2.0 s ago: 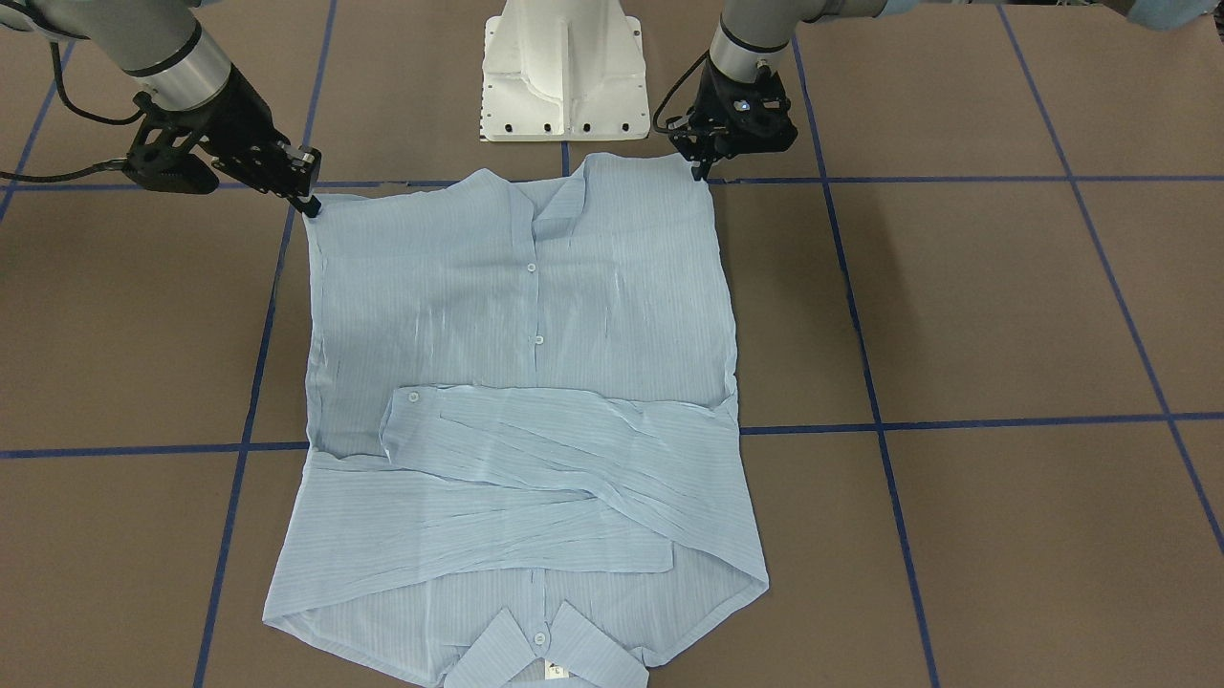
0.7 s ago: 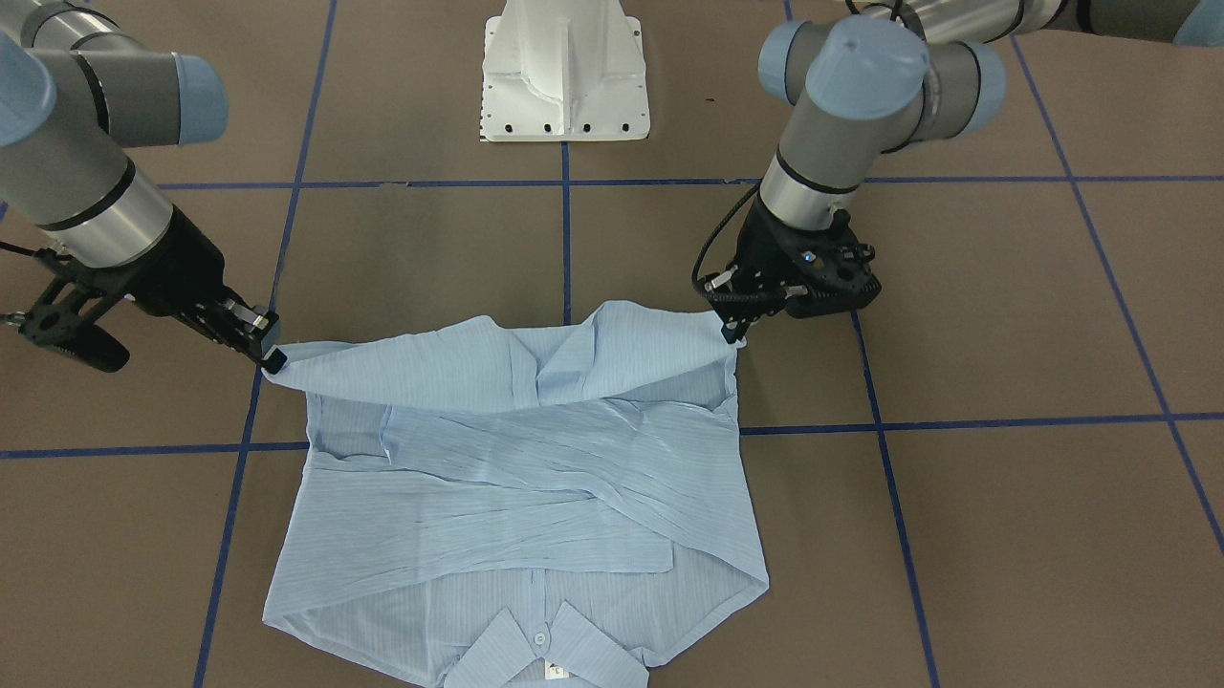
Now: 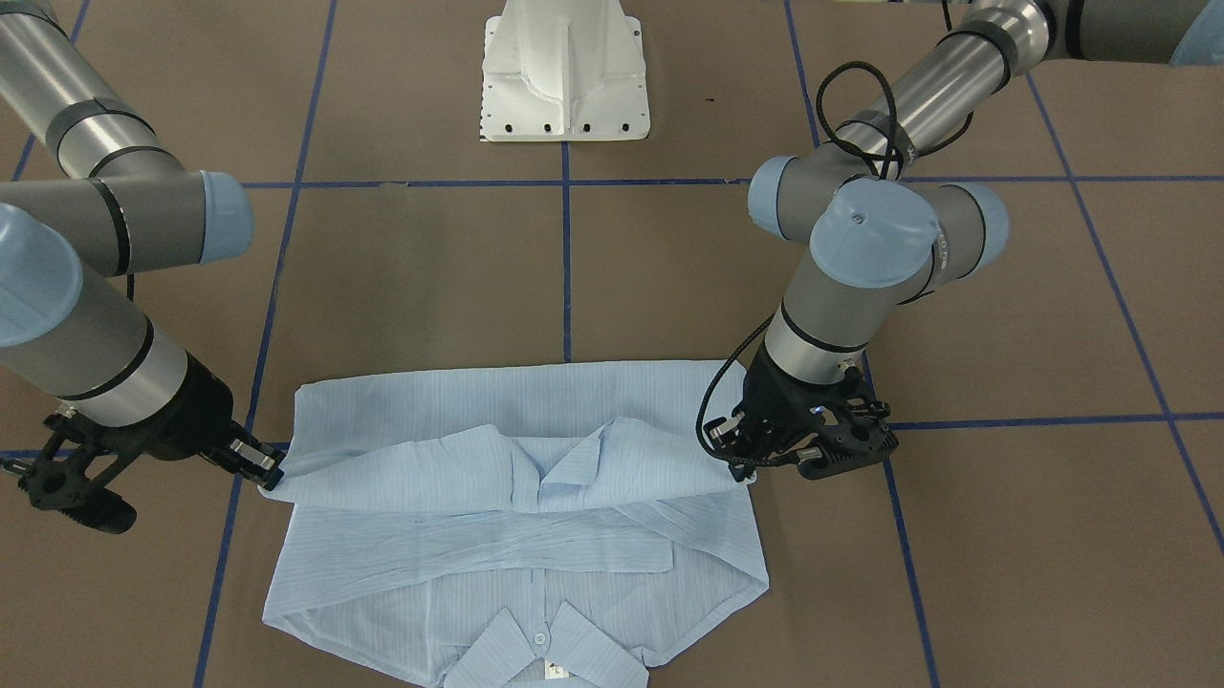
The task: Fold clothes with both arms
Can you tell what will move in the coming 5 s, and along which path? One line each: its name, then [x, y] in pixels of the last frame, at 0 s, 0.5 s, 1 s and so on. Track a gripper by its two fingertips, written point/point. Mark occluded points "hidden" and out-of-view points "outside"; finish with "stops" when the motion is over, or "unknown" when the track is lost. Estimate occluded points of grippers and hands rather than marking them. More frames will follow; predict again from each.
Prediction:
light blue shirt: [520, 512] [521, 514] [522, 516] [522, 517] [522, 518] [522, 518] [522, 518] [522, 518] [522, 518] [522, 518] [487, 486]
robot's left gripper: [738, 473]/[738, 473] [753, 512]/[753, 512] [768, 529]/[768, 529] [767, 531]/[767, 531] [765, 530]/[758, 532] [795, 515]/[732, 531] [798, 509]/[730, 526] stops
robot's right gripper: [277, 482]/[276, 481] [265, 521]/[264, 521] [244, 537]/[243, 537] [253, 547]/[252, 547] [266, 562]/[231, 546] [282, 520]/[212, 499] [321, 428]/[254, 416] [339, 412]/[280, 404] [334, 410]/[290, 404] [332, 409]/[298, 404] [316, 401]/[316, 400]

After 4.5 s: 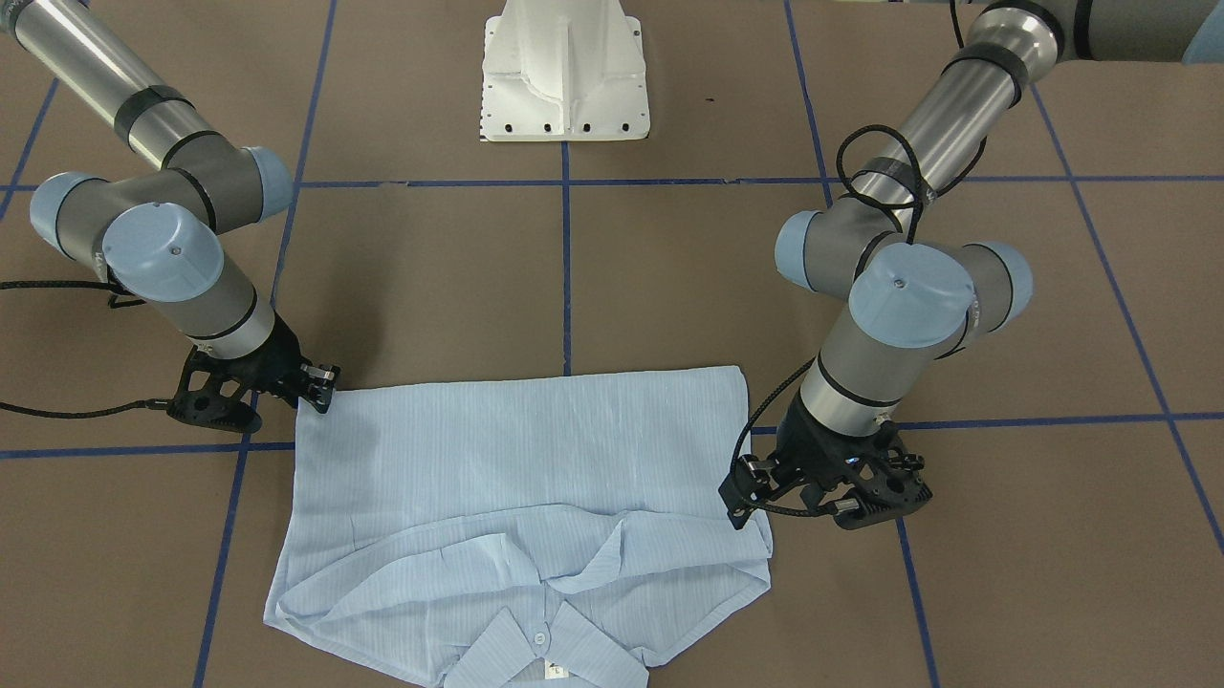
light blue shirt: [522, 518] [485, 484] [448, 450] [428, 396] [414, 336] [407, 304] stops
robot's left gripper: [803, 506]/[736, 522] [803, 506]/[736, 522] [811, 494]/[744, 509] [813, 473]/[747, 486] [810, 465]/[744, 476] [759, 431]/[694, 436] [684, 370]/[621, 372] [646, 319]/[585, 322] [641, 308]/[586, 314] [639, 313]/[590, 319] [633, 317]/[595, 322]
robot's right gripper: [331, 409]/[299, 404] [316, 399]/[316, 399] [275, 289]/[275, 289] [296, 156]/[295, 156] [352, 75]/[346, 77] [396, 98]/[355, 118] [377, 185]/[320, 210] [336, 250]/[277, 266] [333, 258]/[273, 273] stops

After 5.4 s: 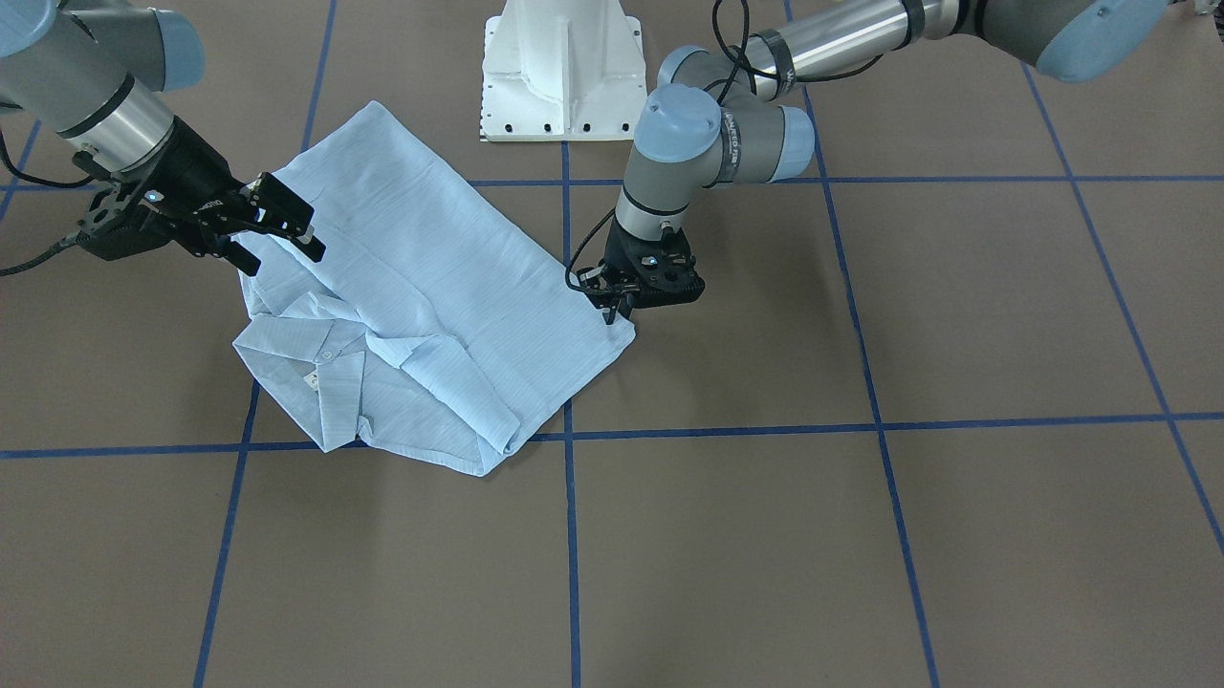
light blue shirt: [407, 304] [431, 316] [454, 329] [482, 363] [511, 396] [527, 414] stops
robot's left gripper: [623, 319]/[601, 322] [612, 328]/[612, 328] [654, 381]/[654, 382] [668, 484]/[667, 484] [671, 556]/[671, 556] [665, 573]/[664, 573] [714, 567]/[651, 569] [781, 487]/[714, 482] [798, 436]/[731, 431] [803, 427]/[735, 422] [801, 426]/[734, 420]
robot's right gripper: [322, 259]/[262, 273] [316, 260]/[256, 273] [310, 265]/[250, 277] [311, 263]/[251, 276] [309, 262]/[249, 275] [315, 260]/[254, 273] [327, 264]/[266, 275] [396, 271]/[330, 277] [478, 246]/[411, 252] [495, 235]/[431, 242] [492, 240]/[430, 249]

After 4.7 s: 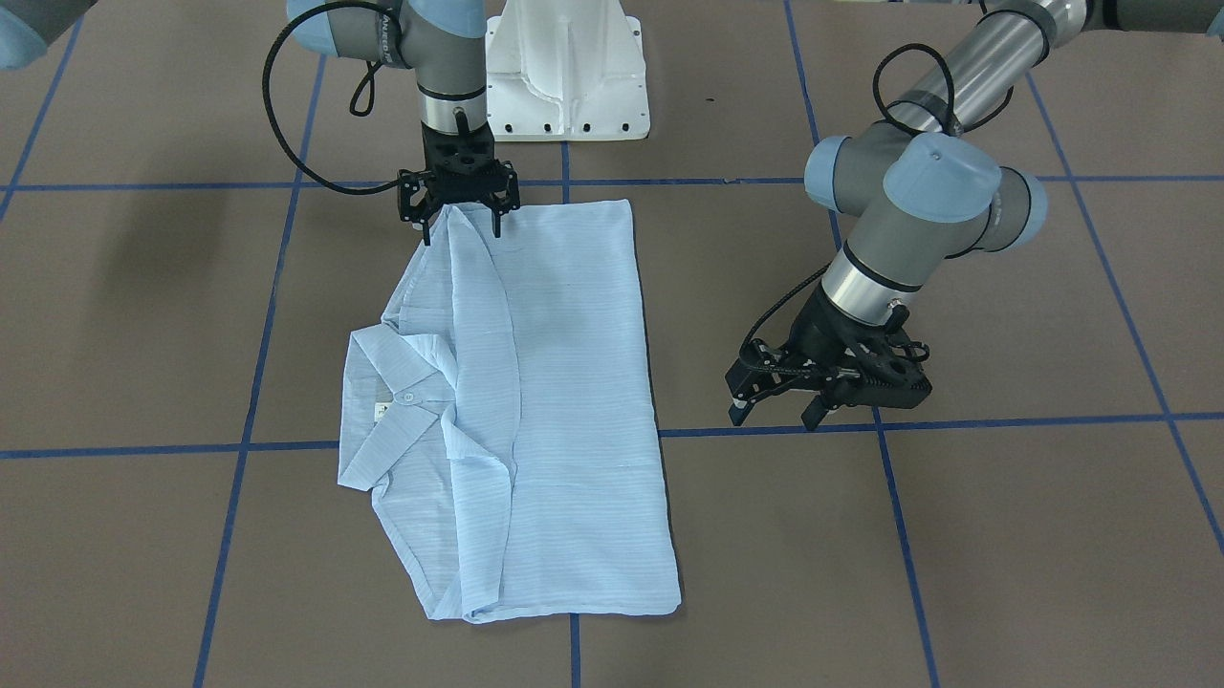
robot's left gripper: [802, 427]/[735, 421] [800, 426]/[733, 420] [799, 426]/[732, 420] [797, 425]/[730, 419] [793, 423]/[726, 417] [776, 417]/[710, 409] stops
robot's right gripper: [495, 238]/[431, 246] [490, 239]/[429, 248] [487, 238]/[427, 248] [479, 240]/[420, 252] [459, 250]/[399, 262] [399, 257]/[335, 269] [390, 252]/[322, 266] [461, 285]/[395, 300] [481, 321]/[417, 338] [472, 326]/[409, 343] [453, 333]/[390, 350]

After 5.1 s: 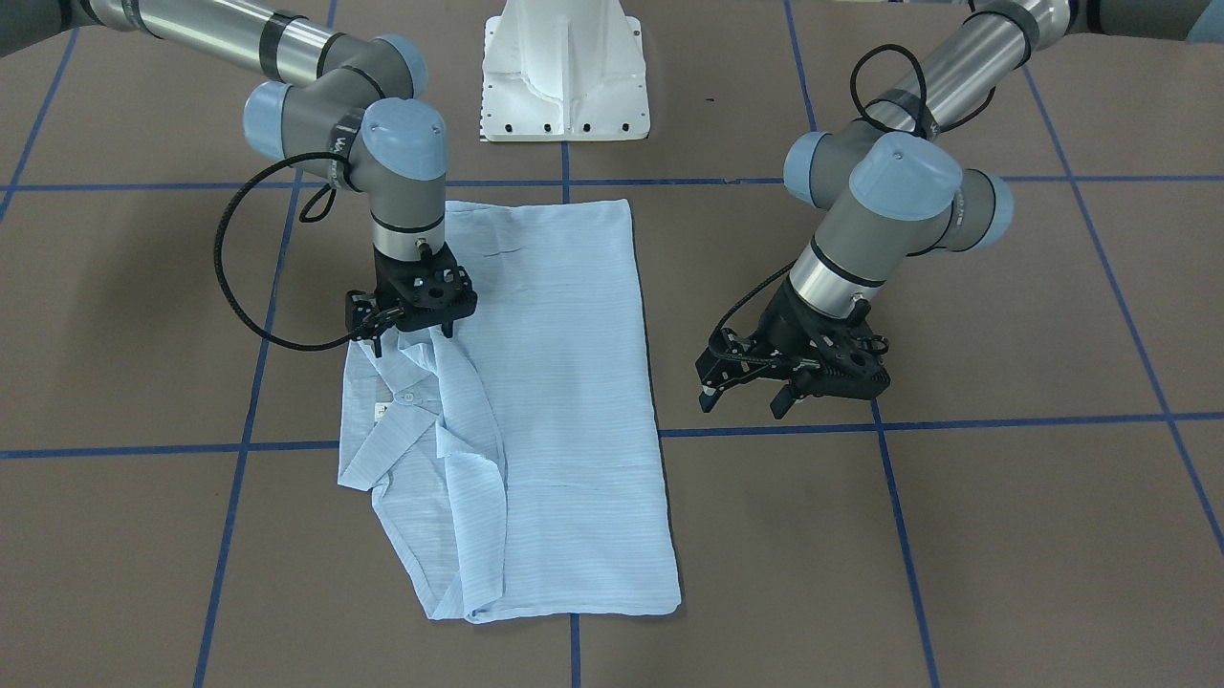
robot's left gripper: [771, 415]/[705, 408] [760, 411]/[694, 403] [754, 407]/[688, 398] [696, 337]/[635, 330] [665, 240]/[608, 241] [653, 205]/[600, 212] [640, 199]/[594, 207] [633, 206]/[593, 213] [628, 211]/[591, 218] [625, 212]/[592, 218] [615, 216]/[602, 218]
robot's right gripper: [446, 336]/[381, 354] [372, 358]/[302, 379] [350, 352]/[276, 378] [355, 309]/[279, 333] [360, 273]/[286, 290] [387, 248]/[315, 260] stops

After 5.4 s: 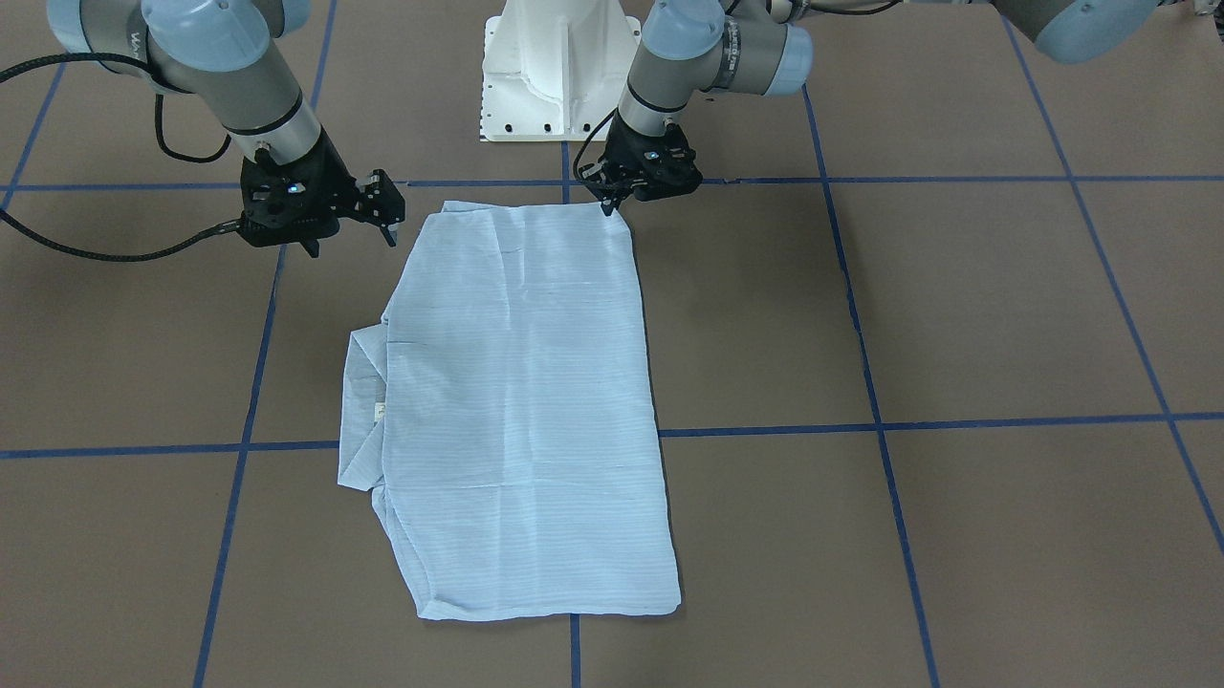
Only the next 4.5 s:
robot's right gripper: [394, 243]/[322, 254] [437, 234]/[371, 228] [484, 230]/[431, 208] [487, 224]/[439, 198] [478, 229]/[432, 201] [477, 223]/[431, 194] [478, 223]/[432, 194] [482, 224]/[436, 195] stops

